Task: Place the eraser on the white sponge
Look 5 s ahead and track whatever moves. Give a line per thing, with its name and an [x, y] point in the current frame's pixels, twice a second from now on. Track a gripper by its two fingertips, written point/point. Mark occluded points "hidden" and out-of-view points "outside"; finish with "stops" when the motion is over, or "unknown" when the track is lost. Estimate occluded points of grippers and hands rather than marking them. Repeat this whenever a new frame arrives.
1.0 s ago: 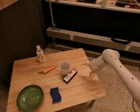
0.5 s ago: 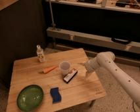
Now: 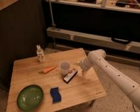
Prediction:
black eraser with white label: [70, 76] [70, 76] [70, 76] [70, 76] [72, 77] [79, 77] [86, 79] [83, 85] [80, 88] [74, 87] [67, 86]
robot's right gripper: [81, 76]/[73, 65] [78, 77]/[69, 67] [77, 79]/[68, 69] [75, 76]/[71, 72] [73, 74]/[73, 73] [82, 72]/[81, 72] [89, 74]/[88, 74] [85, 81]/[84, 80] [83, 83]/[82, 82] [79, 81]/[79, 81] [71, 79]/[70, 78]

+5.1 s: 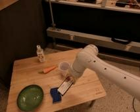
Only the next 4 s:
black eraser with white label: [66, 86] [56, 92] [53, 93] [51, 95] [51, 95] [51, 95] [53, 94] [54, 93] [55, 93]
robot's right gripper: [69, 80]/[68, 79] [59, 84]/[58, 84] [55, 86]/[54, 85] [54, 89]/[53, 88] [54, 90]/[53, 89] [54, 90]/[53, 90] [60, 92]/[53, 86] [63, 93]/[51, 83] [63, 93]/[51, 83]

